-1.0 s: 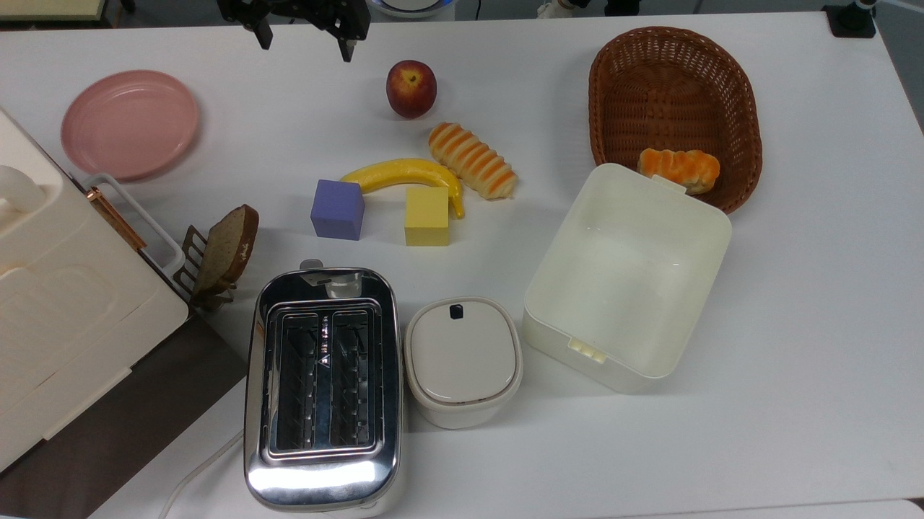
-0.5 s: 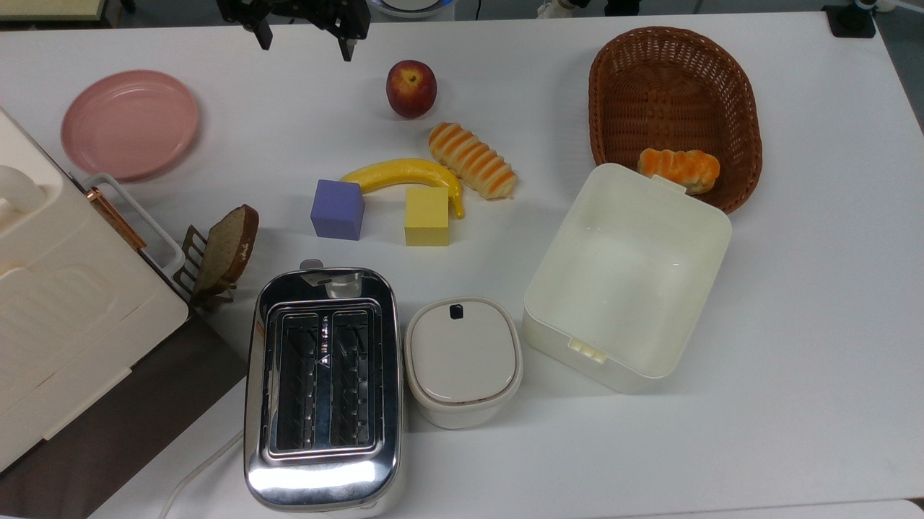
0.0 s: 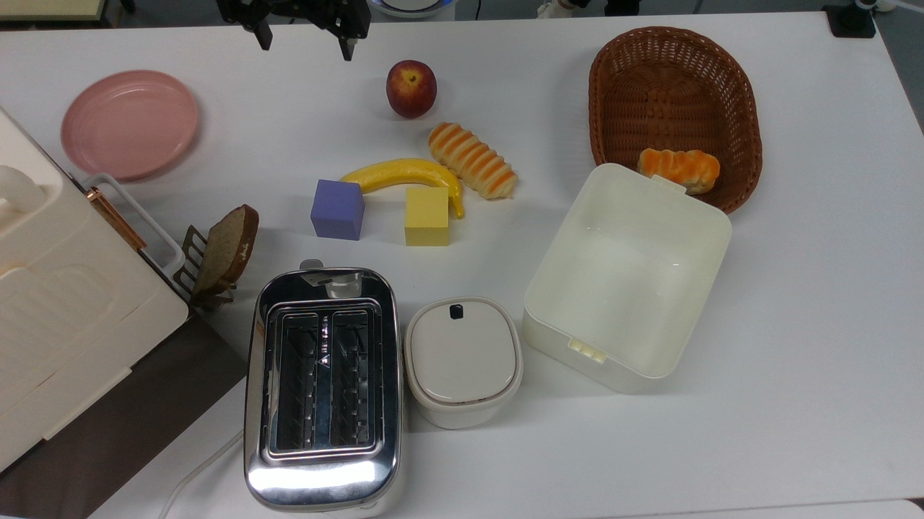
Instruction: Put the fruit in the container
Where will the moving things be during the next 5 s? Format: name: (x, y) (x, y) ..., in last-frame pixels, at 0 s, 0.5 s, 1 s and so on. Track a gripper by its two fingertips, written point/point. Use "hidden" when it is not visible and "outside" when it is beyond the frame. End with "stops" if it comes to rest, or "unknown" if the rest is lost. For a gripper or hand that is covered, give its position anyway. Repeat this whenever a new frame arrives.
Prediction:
red apple: (411, 89) (411, 89) (411, 89) (411, 89) (411, 89) (411, 89) hidden hidden hidden (518, 123) (569, 201)
gripper: (270, 43)/(345, 53) (272, 44)/(346, 53) (274, 46)/(348, 55) (279, 50)/(354, 58) (349, 71)/(417, 69) (379, 77)/(439, 68) (382, 80)/(437, 66) (392, 88)/(438, 74) (410, 85)/(460, 72) (484, 113)/(550, 115) (553, 190)/(616, 201)

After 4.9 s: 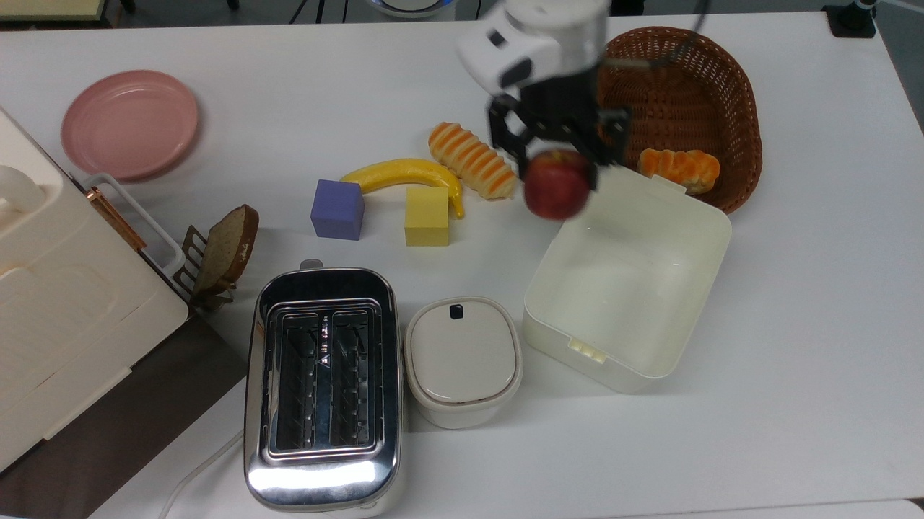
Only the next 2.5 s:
red apple: (557, 185) (598, 244) (599, 274) (580, 269) (576, 277) (573, 279)
gripper: (527, 171)/(591, 182) (573, 228)/(633, 243) (575, 251)/(634, 270) (565, 237)/(636, 260) (470, 97)/(543, 121) (312, 17)/(392, 26)

